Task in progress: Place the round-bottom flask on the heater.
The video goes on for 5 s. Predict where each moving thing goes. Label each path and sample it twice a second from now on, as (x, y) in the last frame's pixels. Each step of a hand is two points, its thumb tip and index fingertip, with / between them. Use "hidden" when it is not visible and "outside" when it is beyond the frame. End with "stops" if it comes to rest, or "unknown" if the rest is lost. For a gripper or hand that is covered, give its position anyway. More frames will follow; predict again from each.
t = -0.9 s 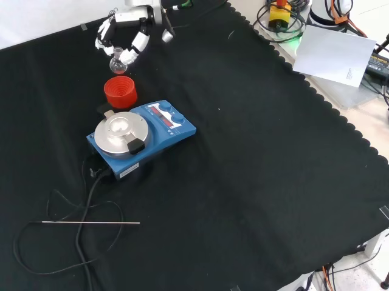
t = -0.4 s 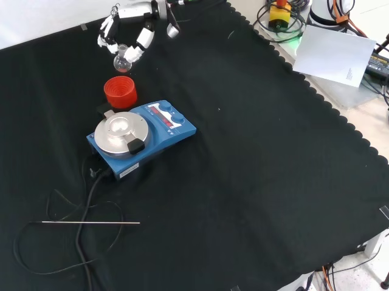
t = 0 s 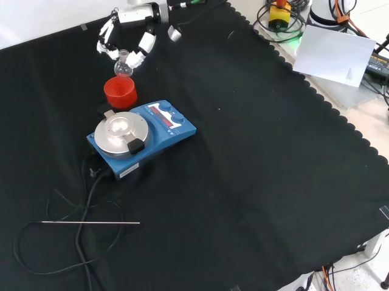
clear round-bottom glass flask: (123, 65) (122, 76) (122, 88) (122, 100) (121, 108) (120, 114) (120, 119) stops
white robot hand: (129, 62)/(116, 56) (129, 72)/(114, 65) (129, 84)/(114, 79) (129, 96)/(114, 92) (128, 103)/(113, 99) (127, 108)/(111, 105) (126, 112)/(110, 110) (125, 115)/(110, 112) (124, 115)/(107, 113) (122, 111)/(101, 109) (123, 109)/(98, 107)

